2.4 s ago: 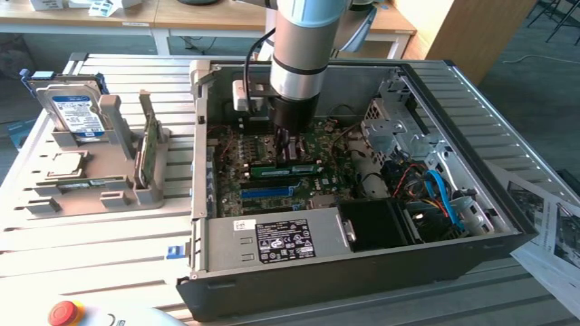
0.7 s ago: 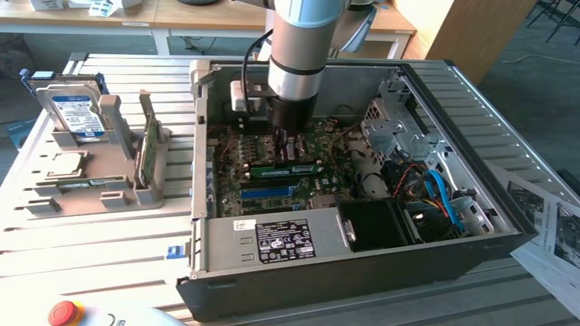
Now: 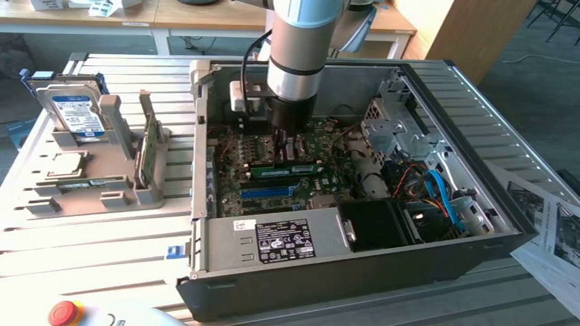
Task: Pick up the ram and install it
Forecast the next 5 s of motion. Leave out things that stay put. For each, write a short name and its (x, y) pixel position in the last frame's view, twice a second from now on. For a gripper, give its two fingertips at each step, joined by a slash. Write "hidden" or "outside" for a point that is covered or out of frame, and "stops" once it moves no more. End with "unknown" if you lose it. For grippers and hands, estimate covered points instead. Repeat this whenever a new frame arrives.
gripper: (277, 168)/(277, 168) (277, 168)/(277, 168) (277, 168)/(277, 168) (277, 168)/(277, 168) (277, 168)/(277, 168) (277, 166)/(277, 166) (277, 164)/(277, 164) (278, 161)/(278, 162) (278, 158)/(278, 159) (278, 156)/(278, 156) (279, 153)/(279, 153)

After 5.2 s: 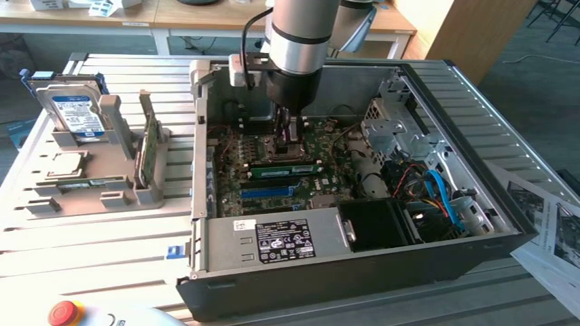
gripper: (279, 152)/(279, 153) (279, 150)/(279, 150) (280, 147)/(280, 147) (280, 144)/(280, 145) (280, 141)/(280, 142) (281, 138)/(281, 138) (281, 133)/(281, 133) (282, 129)/(282, 129) (283, 124)/(283, 125) (283, 120)/(283, 120) (284, 116)/(284, 116)

